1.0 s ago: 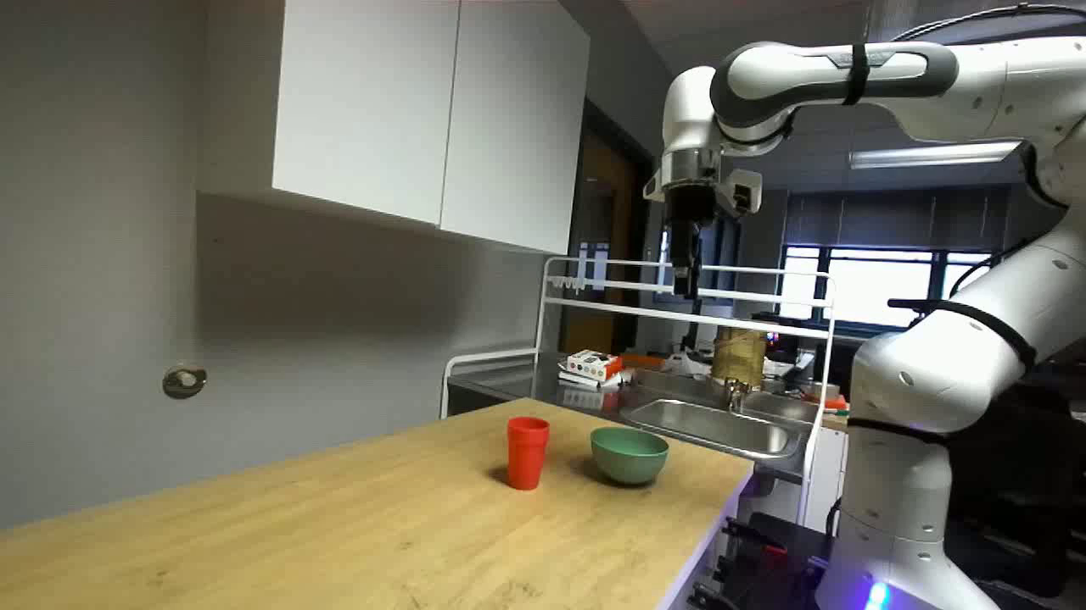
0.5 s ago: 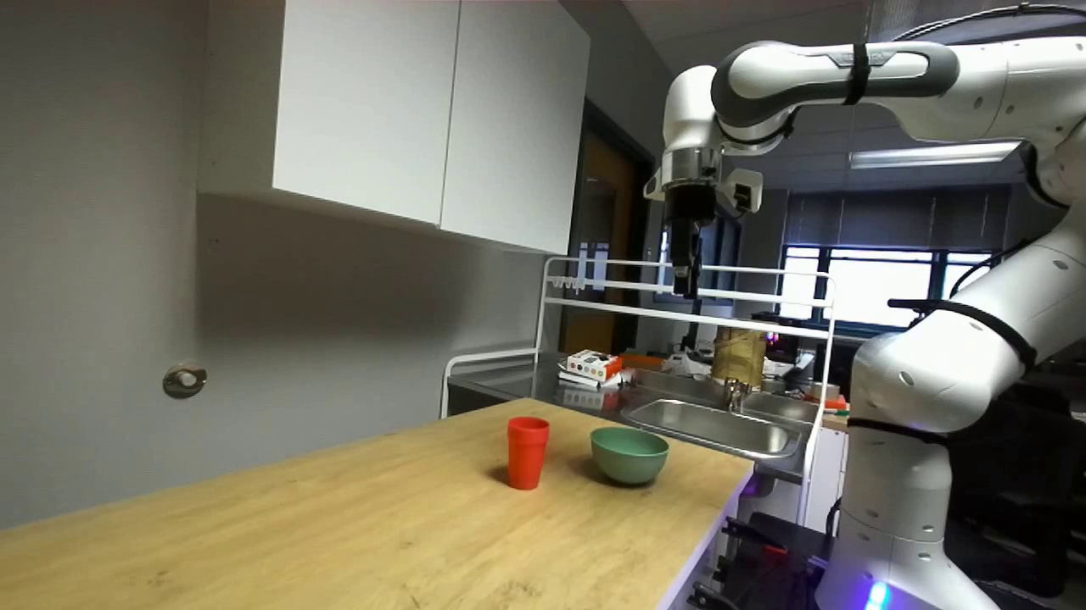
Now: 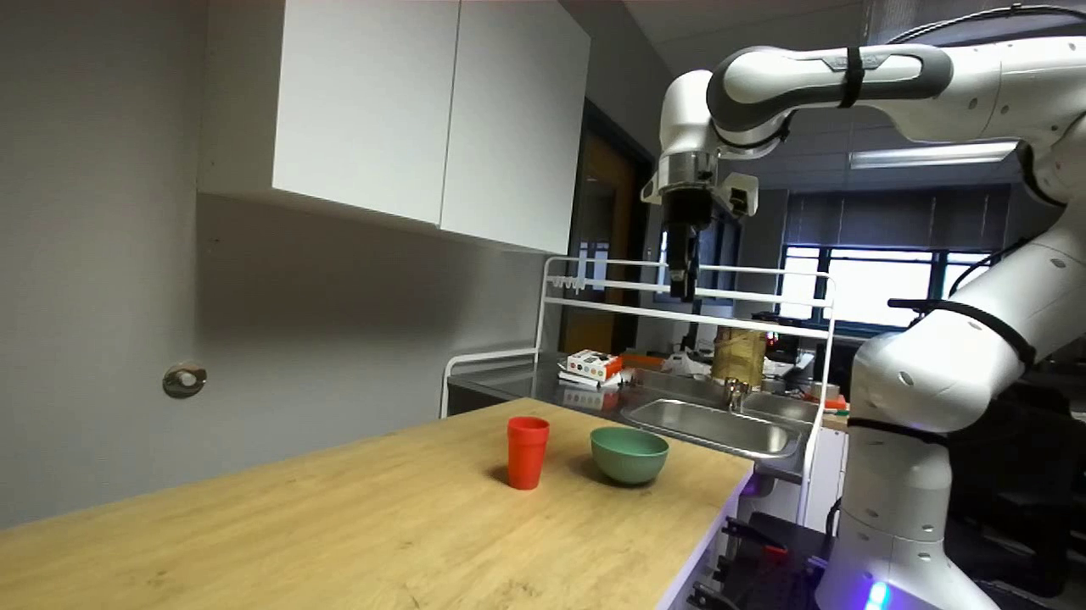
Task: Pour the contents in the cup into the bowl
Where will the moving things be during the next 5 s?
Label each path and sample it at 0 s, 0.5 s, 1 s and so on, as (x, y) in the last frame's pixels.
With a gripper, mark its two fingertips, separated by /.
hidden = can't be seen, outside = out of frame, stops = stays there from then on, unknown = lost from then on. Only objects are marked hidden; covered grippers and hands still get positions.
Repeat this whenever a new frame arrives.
red plastic cup: (528, 452) (528, 452) (528, 452) (528, 452) (528, 452) (528, 452) (523, 449) (525, 432) (531, 409) (541, 411) (561, 399)
gripper: (686, 302)/(677, 298) (634, 331)/(619, 331) (577, 375)/(559, 378) (540, 402)/(519, 407) (527, 420)/(505, 426) (521, 438)/(507, 442) (515, 434)/(513, 435) (518, 414)/(516, 414) (528, 389)/(526, 388) (538, 392)/(535, 390) (570, 395)/(568, 393)

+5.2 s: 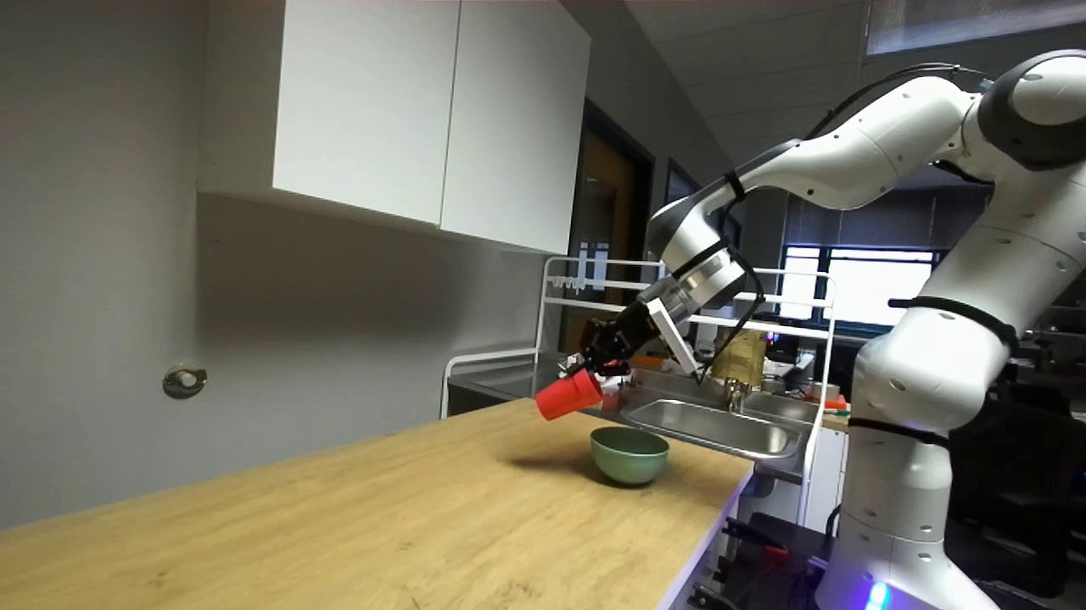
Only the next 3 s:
red plastic cup: (568, 395) (572, 382) (577, 388) (573, 400) (579, 404) (593, 400) (609, 391)
gripper: (571, 377)/(569, 375) (578, 364)/(577, 361) (586, 373)/(585, 370) (583, 385)/(583, 382) (591, 396)/(591, 393) (611, 388)/(612, 385) (626, 385)/(628, 383)

